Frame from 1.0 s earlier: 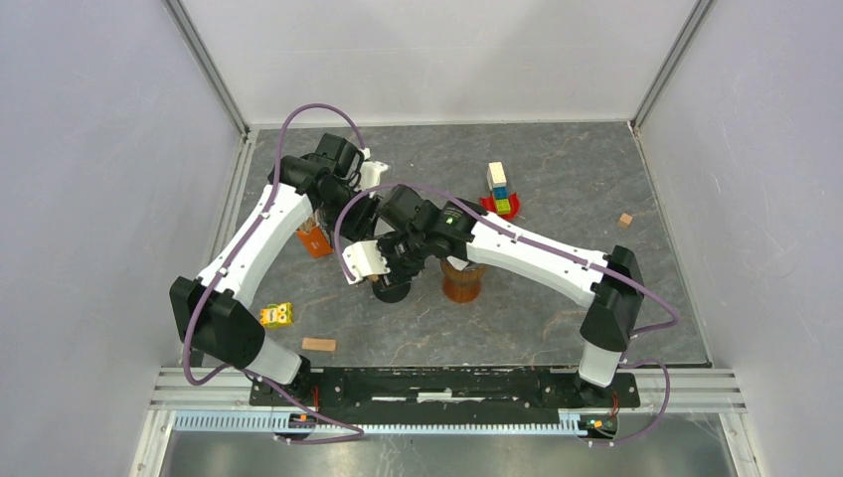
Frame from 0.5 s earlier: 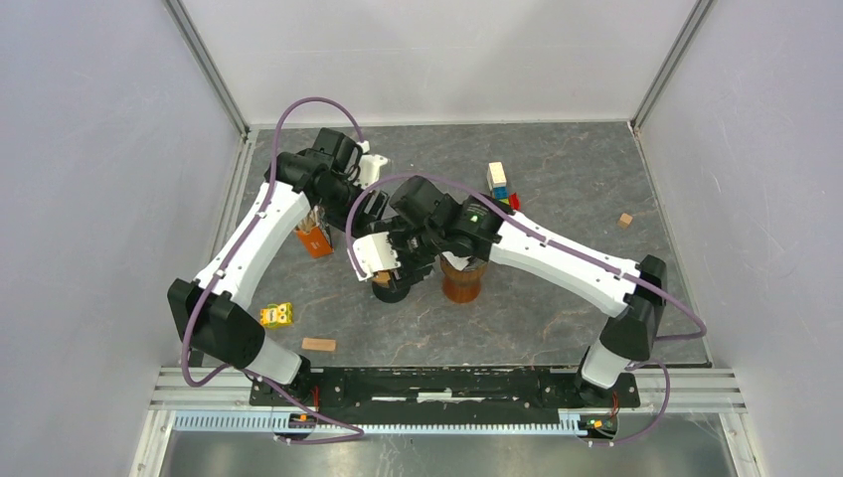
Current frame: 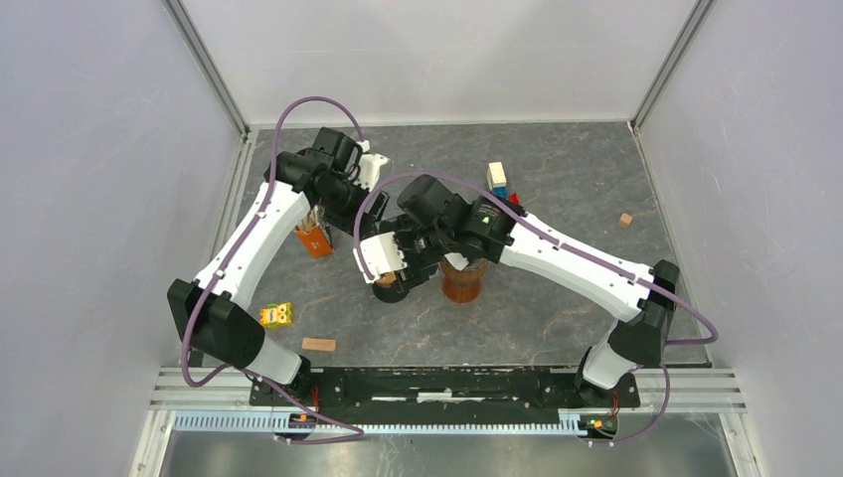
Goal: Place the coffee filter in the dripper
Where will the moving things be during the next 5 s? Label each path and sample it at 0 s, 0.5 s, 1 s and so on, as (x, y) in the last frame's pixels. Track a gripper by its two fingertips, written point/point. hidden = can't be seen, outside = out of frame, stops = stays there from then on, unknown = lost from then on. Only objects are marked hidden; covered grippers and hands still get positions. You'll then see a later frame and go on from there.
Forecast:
robot's left gripper: (353, 229)/(377, 242) (353, 229)/(377, 242) (352, 234)/(376, 247) (350, 241)/(373, 254) (351, 241)/(373, 254) (350, 241)/(373, 254) (350, 232)/(374, 247) (350, 223)/(376, 239) (339, 198)/(371, 216) (315, 159)/(351, 170) (307, 146)/(345, 155)
robot's right gripper: (405, 272)/(392, 239) (398, 279)/(387, 257) (398, 278)/(390, 265) (393, 272)/(390, 267) (390, 268)/(390, 267) (392, 270)/(389, 265) (400, 282)/(388, 259) (400, 281)/(385, 251) (405, 248)/(399, 206) (493, 159)/(525, 125) (542, 161)/(585, 137)

